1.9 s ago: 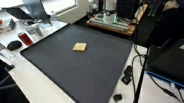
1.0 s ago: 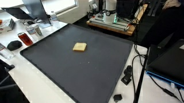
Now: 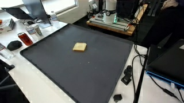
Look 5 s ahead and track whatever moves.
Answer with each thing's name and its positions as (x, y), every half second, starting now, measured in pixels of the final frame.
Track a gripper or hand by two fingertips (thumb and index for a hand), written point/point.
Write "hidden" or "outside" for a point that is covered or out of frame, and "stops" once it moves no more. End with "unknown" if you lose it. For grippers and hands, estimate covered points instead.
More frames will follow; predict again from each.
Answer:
human hand: outside outside outside (122, 1)/(118, 3) (116, 2)/(113, 4) (112, 4)/(109, 6) (124, 17)/(121, 20) outside outside outside outside
gripper: outside outside outside outside outside (106, 2)/outside (107, 2)/(109, 0) (96, 1)/outside (98, 2)/(101, 2) (101, 3)/(105, 2) (101, 6)/(104, 5)

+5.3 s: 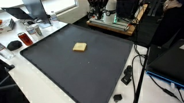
human hand: outside outside outside outside outside (165, 5)/(164, 10) (155, 3)/(151, 9) (145, 1)/(142, 6) outside outside outside
gripper: (97, 15)/(100, 15) (90, 28)/(92, 29) (81, 29)/(82, 31) (87, 31)/(87, 34) (89, 38)/(89, 41) (84, 41)/(84, 44) (76, 39)/(77, 42) (67, 36)/(68, 38) (66, 36)/(67, 39) (64, 36)/(65, 38) (60, 40)/(60, 41)

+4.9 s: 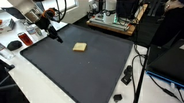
gripper: (60, 39)/(60, 41) (60, 40)/(59, 41) (62, 35)/(61, 36) (67, 31)/(66, 31) (70, 29)/(70, 29) (72, 25)/(71, 26) (75, 23)/(75, 24) (80, 23)/(80, 24) (81, 26)/(82, 27) (83, 28)/(83, 29) (84, 27)/(85, 28)

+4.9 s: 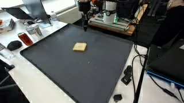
gripper: (85, 28)/(85, 29) (83, 28)/(83, 29) (83, 38)/(84, 39) (83, 39)/(83, 41) (83, 43)/(83, 44) (81, 45)/(81, 47) (81, 47)/(81, 49) stops

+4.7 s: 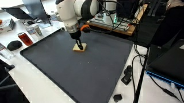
gripper: (81, 47)/(81, 49) (81, 47)/(81, 48) (79, 46)/(79, 47) (78, 43)/(78, 45) (78, 42)/(78, 43) (78, 41)/(78, 43) (79, 41)/(79, 43) (80, 42)/(80, 44) (79, 43)/(79, 46) (78, 45)/(78, 48) (73, 45)/(74, 47)

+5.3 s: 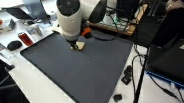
gripper: (72, 44)/(73, 46) (71, 44)/(73, 46) (71, 44)/(72, 46) (70, 44)/(71, 45) (68, 45)/(69, 45) (69, 46)/(70, 46) (71, 46)/(71, 46) (72, 44)/(72, 44) (72, 41)/(72, 40) (74, 38)/(74, 37) (75, 35)/(75, 35)

